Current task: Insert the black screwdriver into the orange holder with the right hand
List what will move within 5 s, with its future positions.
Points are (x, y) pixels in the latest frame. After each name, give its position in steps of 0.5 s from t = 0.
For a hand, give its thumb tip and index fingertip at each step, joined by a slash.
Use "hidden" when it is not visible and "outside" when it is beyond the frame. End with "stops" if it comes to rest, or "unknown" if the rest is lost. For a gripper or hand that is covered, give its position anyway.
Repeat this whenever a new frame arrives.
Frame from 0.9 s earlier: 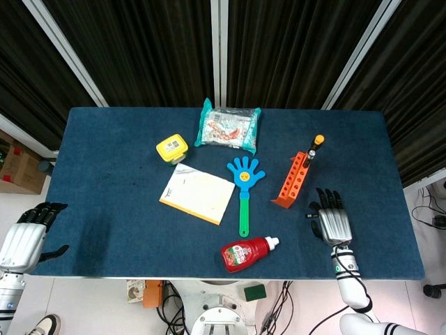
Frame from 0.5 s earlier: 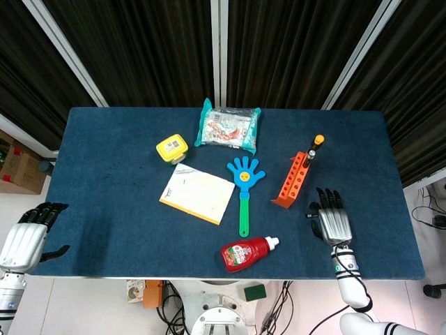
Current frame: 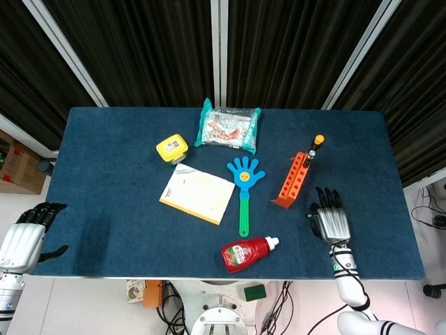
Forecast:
small black screwdriver: (315, 216) (315, 216) (313, 215) (318, 210) (308, 200) (299, 195) (295, 193) stops
right robot hand: (312, 218)/(312, 210) (312, 218)/(312, 211) (310, 216)/(311, 210) (314, 212)/(314, 207) (306, 202)/(306, 198) (299, 196)/(298, 191) (296, 195)/(295, 190) (296, 194)/(296, 189) (293, 201)/(304, 167) (294, 206)/(308, 161) (295, 212)/(302, 175)

